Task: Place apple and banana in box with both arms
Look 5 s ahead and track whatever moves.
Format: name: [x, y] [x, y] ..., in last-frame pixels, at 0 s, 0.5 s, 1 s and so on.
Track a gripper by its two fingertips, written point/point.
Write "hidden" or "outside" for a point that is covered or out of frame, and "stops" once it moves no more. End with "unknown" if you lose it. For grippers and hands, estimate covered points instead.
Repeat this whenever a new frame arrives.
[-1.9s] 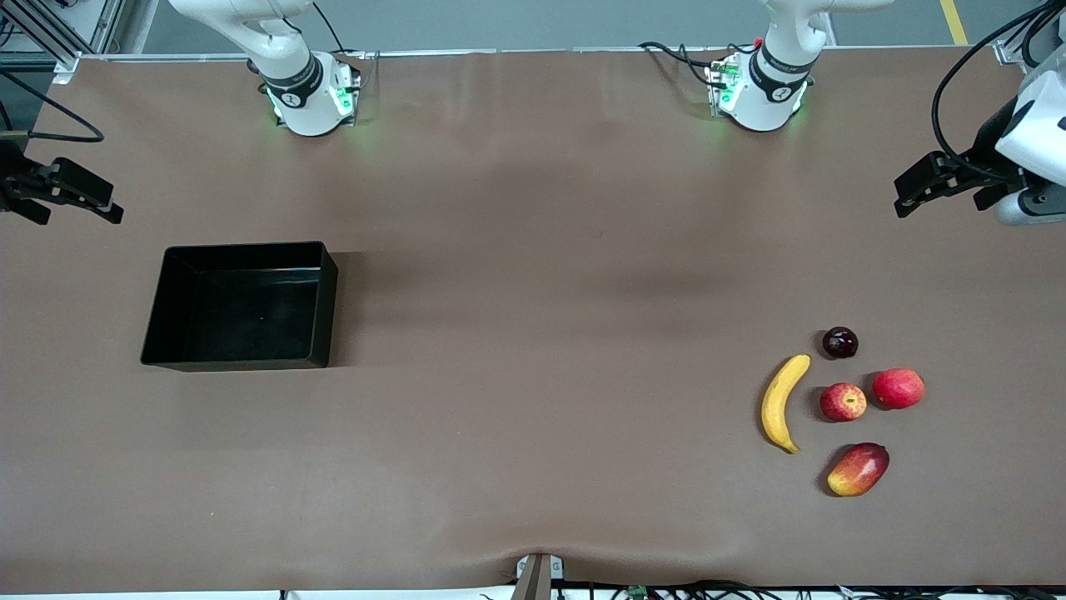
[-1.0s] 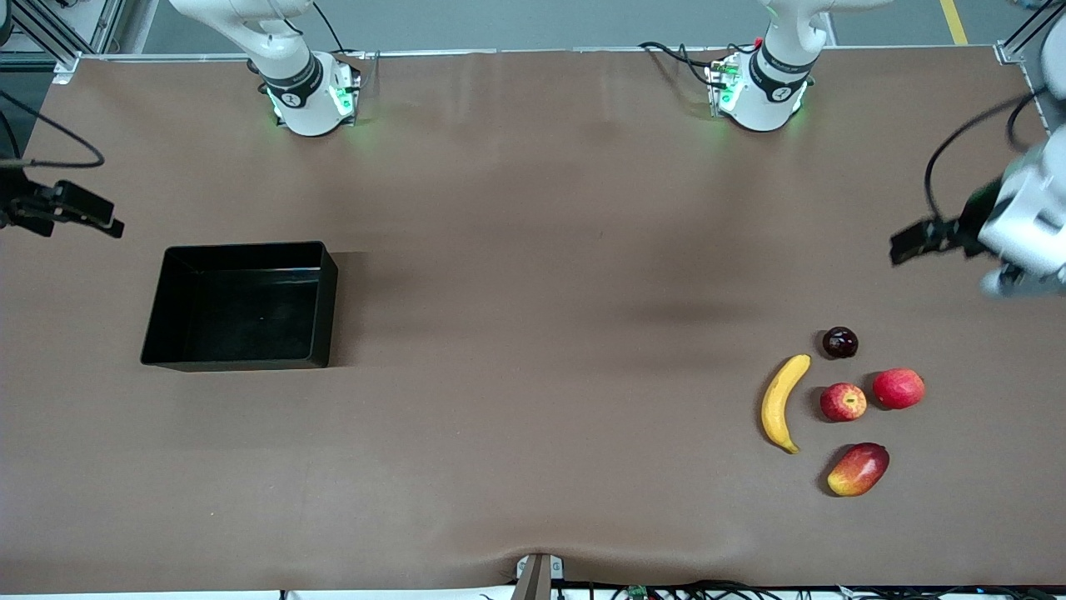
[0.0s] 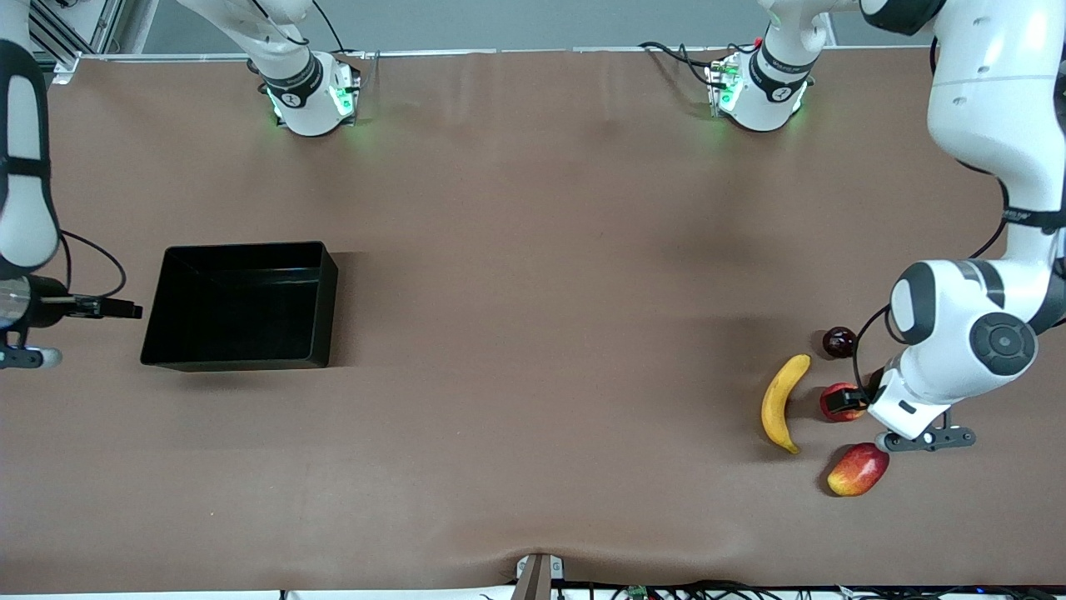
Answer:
black box: [240, 307] [239, 307] [238, 307] [250, 301] [275, 295] [362, 295] [473, 300] [561, 308] [591, 312] stops
red-yellow apple: [843, 402] [843, 402] [843, 402] [844, 403] [851, 396] [868, 353] [780, 316] [693, 292] hidden hidden hidden
robot's left gripper: [834, 409]/[884, 405] [827, 411]/[875, 407] [831, 408]/[878, 404] [828, 407]/[863, 404] [834, 401]/[868, 398] [853, 353]/[893, 352] [762, 317]/[800, 312] [674, 290]/[710, 282] [623, 298]/[654, 289] [609, 306]/[638, 296] [605, 307]/[637, 297]
robot's right gripper: [89, 310]/[137, 312] [120, 308]/[160, 309] [150, 303]/[162, 304] [169, 290]/[171, 290] [185, 296]/[187, 296] [274, 299]/[276, 299] [384, 296]/[386, 296] [484, 295]/[487, 295] [505, 300]/[517, 301] [436, 306]/[483, 305] [325, 306]/[380, 313]

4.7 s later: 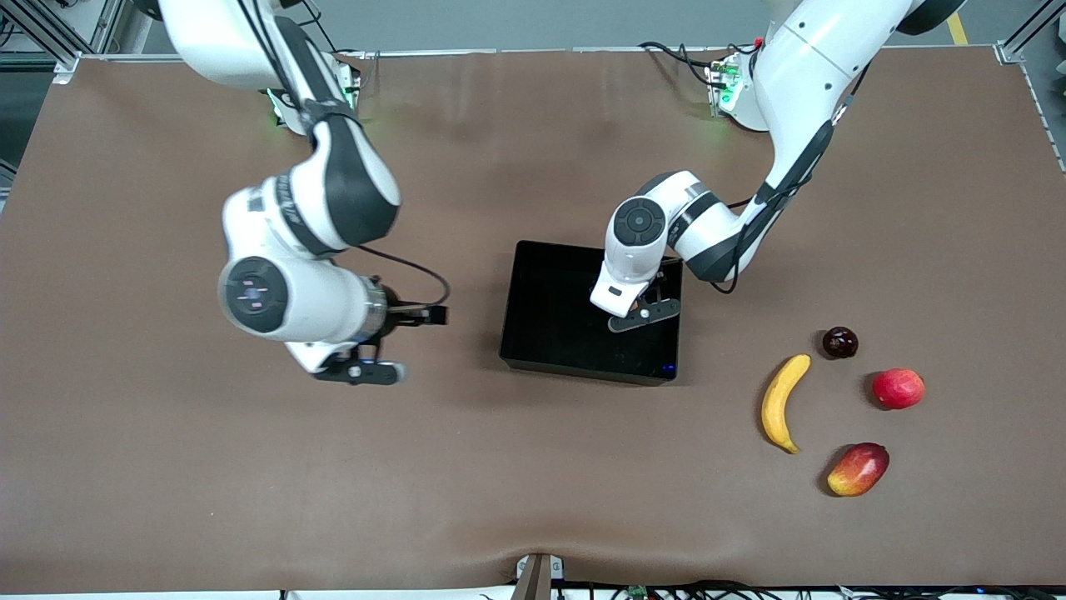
yellow banana: [781, 402] [781, 402] [781, 402] [781, 402] [781, 401] [786, 399] [776, 403] [673, 376] [605, 348] [562, 325] [556, 323]
robot's left gripper: [608, 305]/[637, 297] [601, 311]/[643, 298] [638, 332]/[685, 316] [744, 356]/[796, 351] [762, 375]/[807, 382] [771, 382]/[790, 386] [759, 385]/[777, 390] [664, 353]/[682, 362] [570, 302]/[585, 313] [556, 302]/[570, 313] [550, 304]/[564, 313]
robot's right gripper: [389, 315]/[440, 316] [258, 284]/[315, 293] [134, 222]/[199, 233] [94, 210]/[158, 224] [73, 205]/[137, 215] [43, 208]/[107, 214] [47, 210]/[110, 214] [40, 204]/[108, 208] stops

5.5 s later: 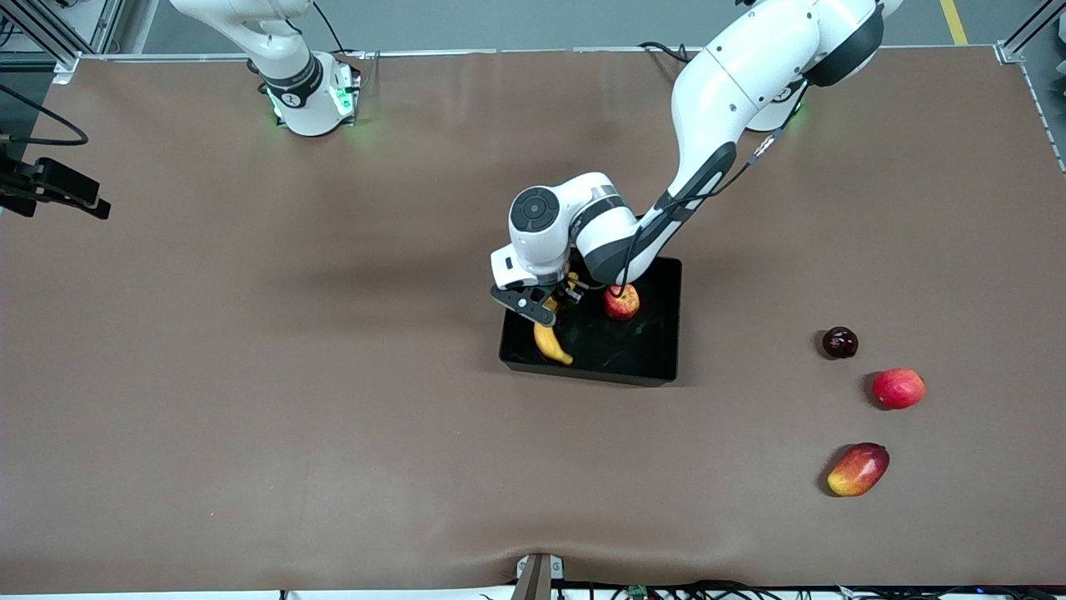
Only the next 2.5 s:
robot's left gripper: [541, 296]/[559, 305] [562, 298]/[606, 312] [704, 315]/[771, 316] [800, 307]/[871, 296] [853, 276]/[926, 262] [894, 224]/[964, 213]

